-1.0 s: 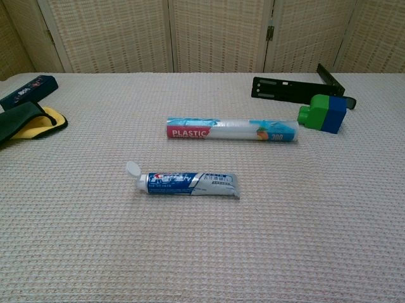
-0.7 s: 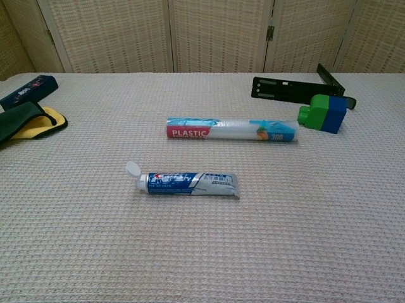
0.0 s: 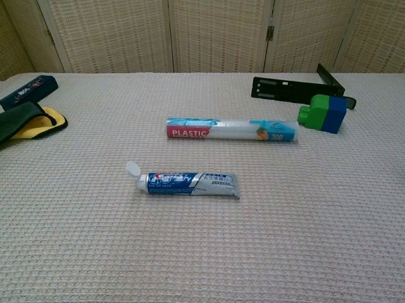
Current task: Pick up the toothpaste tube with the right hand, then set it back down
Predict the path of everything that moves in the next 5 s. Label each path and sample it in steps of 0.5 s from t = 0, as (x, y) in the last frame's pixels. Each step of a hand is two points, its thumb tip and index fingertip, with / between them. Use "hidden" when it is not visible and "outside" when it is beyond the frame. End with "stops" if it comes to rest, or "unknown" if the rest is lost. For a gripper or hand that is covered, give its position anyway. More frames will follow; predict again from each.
blue and white toothpaste tube: (187, 184) (187, 184) (187, 184) (187, 184) (185, 185) (188, 172) (194, 149) (197, 138) (191, 141) (182, 129) (185, 129)
left robot hand: outside outside outside outside outside outside (12, 137)/(42, 104) (43, 162)/(123, 131) (47, 167)/(124, 136) (39, 165)/(112, 138) (63, 95)/(94, 40)
right robot hand: outside (296, 180)/(254, 116) (218, 191)/(192, 158) (203, 194)/(183, 168) (194, 196)/(180, 175) (192, 181)/(182, 164) (199, 157)/(187, 141) (201, 146)/(189, 129) (195, 149)/(185, 131) (184, 137)/(175, 118) (189, 138)/(182, 117)

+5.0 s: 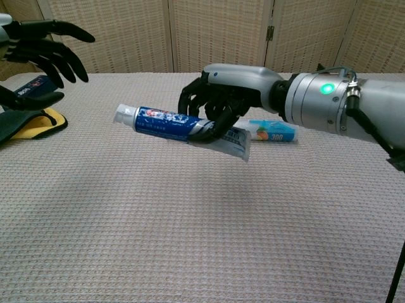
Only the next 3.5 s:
blue and white toothpaste tube: (185, 129) (157, 131) (132, 130) (116, 125) (119, 129) (131, 134) (201, 182) (190, 198)
left robot hand: (63, 95)/(94, 40) (43, 27)/(98, 12) (57, 0)/(113, 4) (82, 0)/(132, 9) (79, 0)/(135, 5) (63, 0)/(132, 5) (48, 5)/(92, 12) (54, 65)/(82, 49)
right robot hand: (189, 138)/(182, 117) (161, 143)/(159, 120) (137, 145)/(138, 121) (120, 141)/(125, 117) (122, 145)/(126, 119) (132, 148)/(135, 121) (204, 191)/(194, 171) (216, 172)/(184, 118)

